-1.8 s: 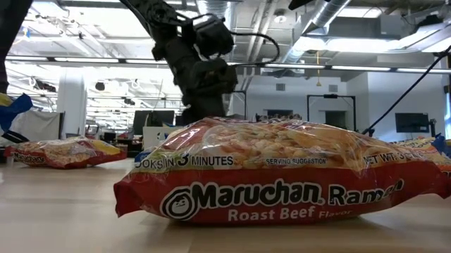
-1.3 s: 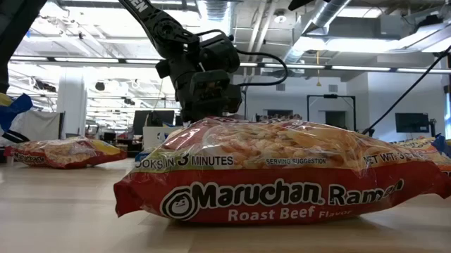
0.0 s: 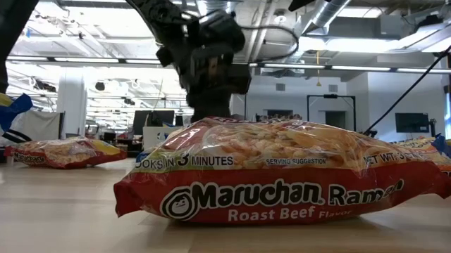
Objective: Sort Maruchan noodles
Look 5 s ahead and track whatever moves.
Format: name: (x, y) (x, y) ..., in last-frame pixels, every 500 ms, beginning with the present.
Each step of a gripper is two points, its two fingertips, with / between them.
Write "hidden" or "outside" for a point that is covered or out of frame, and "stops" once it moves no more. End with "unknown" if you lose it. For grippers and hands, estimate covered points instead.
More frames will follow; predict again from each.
orange ramen packet: hidden (229, 136) (229, 136) (229, 136) (230, 137) (231, 137) (231, 138) hidden hidden hidden (254, 69)
robot's left gripper: (233, 138)/(233, 138) (231, 117)/(231, 117) (231, 117)/(231, 117) (231, 117)/(231, 117) (231, 117)/(231, 117) (230, 117)/(230, 117) (232, 118)/(232, 118) (231, 113)/(231, 113) (221, 71)/(221, 71) (214, 48)/(214, 48) (208, 55)/(208, 55)
robot's right gripper: outside/(290, 11) outside/(311, 15) (336, 19)/(339, 37) (322, 79)/(323, 95) (288, 100)/(286, 112) (269, 126)/(269, 140) (261, 141)/(260, 157) (259, 146)/(259, 147) (261, 105)/(261, 105) (265, 66)/(265, 66) (261, 64)/(261, 64)

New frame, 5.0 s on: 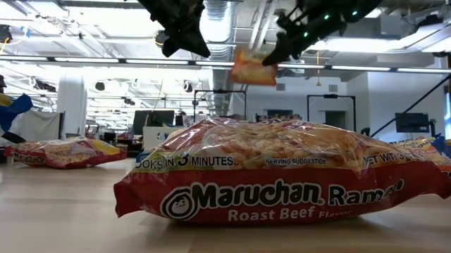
orange ramen packet: (254, 69) (246, 102) hidden hidden hidden hidden hidden hidden hidden hidden hidden
robot's left gripper: (208, 55)/(208, 55) (204, 61)/(204, 61) (202, 63)/(202, 63) (200, 65)/(200, 65) (200, 65)/(200, 65) (199, 66)/(199, 66) (189, 41)/(189, 41) (179, 54)/(182, 46) (162, 86)/(163, 78) (161, 112)/(161, 108) (175, 136)/(176, 136)
robot's right gripper: (261, 64)/(261, 64) (249, 99)/(249, 99) (244, 121)/(244, 121) (248, 127)/(249, 127) (253, 129)/(254, 125) (254, 120)/(255, 116) (262, 80)/(265, 78) (269, 47)/(275, 50) (263, 10)/(269, 22) outside/(271, 6) outside/(272, 8)

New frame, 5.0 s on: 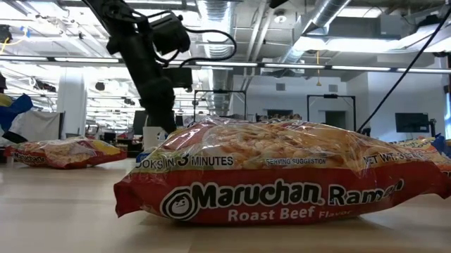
blue and yellow ramen packet: (180, 153) (180, 153) (168, 153) (162, 155) (169, 155) (171, 155) (173, 155) stops
robot's left gripper: (175, 136)/(176, 136) (175, 148)/(175, 148) (158, 154)/(157, 150) (176, 131)/(175, 127) (148, 138)/(148, 133) (147, 144)/(146, 139) (149, 144)/(149, 139) (115, 146)/(112, 143) (113, 146)/(110, 143) (105, 144)/(102, 141) (128, 135)/(128, 125)
robot's right gripper: outside/(272, 8) outside/(272, 9) outside/(272, 10) outside/(272, 10) outside/(282, 3) outside/(280, 16) (255, 45)/(274, 58) (192, 84)/(207, 93) (179, 118)/(184, 120) (193, 131)/(194, 132) (199, 145)/(200, 145)

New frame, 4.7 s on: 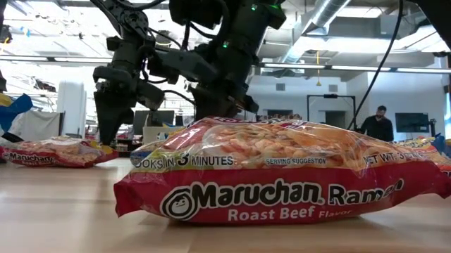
blue and yellow ramen packet: (176, 153) (173, 151) (163, 153) (159, 153) (157, 153) (152, 154) (146, 154) (145, 152) (154, 144) (158, 141) (184, 127)
robot's left gripper: (107, 143)/(105, 138) (145, 131)/(145, 120) (154, 132)/(155, 121) (155, 132)/(156, 122) (165, 135)/(168, 122) (151, 150)/(154, 133) (151, 148)/(151, 129) (156, 139)/(156, 138) (152, 125)/(152, 125) (167, 111)/(167, 111) (188, 99)/(188, 99)
robot's right gripper: (197, 143)/(198, 143) (199, 156)/(200, 157) (179, 152)/(180, 152) (181, 157)/(182, 157) (179, 156)/(180, 157) (178, 156)/(179, 156) (173, 152)/(174, 153) (173, 152)/(173, 152) (197, 120)/(199, 121) (232, 76)/(234, 77) (260, 75)/(261, 75)

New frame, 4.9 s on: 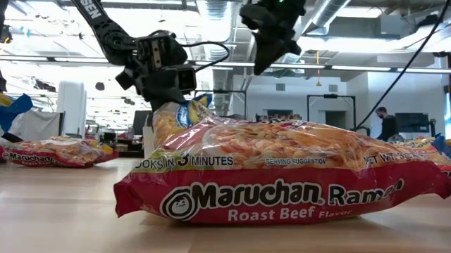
blue and yellow ramen packet: (183, 126) (187, 129) (187, 129) (187, 129) (184, 130) (179, 130) (178, 117) (188, 90) (202, 65) (215, 50) (228, 60)
robot's left gripper: (186, 100)/(186, 100) (190, 102)/(190, 102) (189, 102)/(189, 102) (189, 102)/(189, 102) (189, 103)/(189, 103) (191, 102)/(191, 102) (195, 91)/(195, 91) (185, 45)/(185, 45) (174, 29)/(174, 29) (174, 35)/(174, 32) (171, 49)/(175, 36)
robot's right gripper: (256, 74)/(257, 75) (247, 68)/(247, 69) (233, 58)/(234, 64) (216, 95)/(220, 107) (196, 114)/(202, 126) (193, 121)/(196, 127) (197, 121)/(198, 121) (201, 76)/(201, 76) (213, 61)/(213, 61) (225, 43)/(225, 43) (232, 54)/(232, 54)

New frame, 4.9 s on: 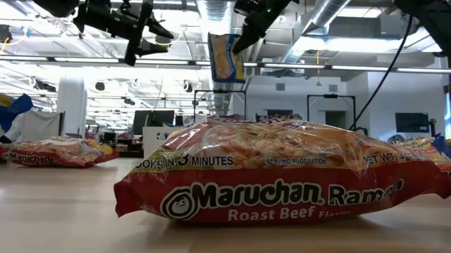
blue and yellow ramen packet: (227, 58) (231, 65) (234, 71) (238, 75) (240, 76) (239, 75) (237, 74) (231, 77) (213, 85) (195, 97) (185, 104)
robot's left gripper: (169, 49)/(174, 37) (183, 50)/(187, 37) (204, 50)/(208, 36) (220, 55)/(222, 41) (225, 74)/(229, 60) (227, 70)/(230, 56) (228, 66)/(229, 62) (228, 65)/(228, 64) (198, 72)/(198, 71) (184, 81)/(184, 80) (172, 105)/(173, 104)
robot's right gripper: (232, 52)/(232, 52) (234, 53)/(234, 53) (240, 61)/(240, 62) (242, 67)/(242, 67) (242, 67)/(242, 67) (238, 65)/(238, 65) (237, 64)/(237, 64) (241, 65)/(239, 66) (260, 42)/(260, 45) (274, 28)/(275, 31) (273, 29)/(275, 32)

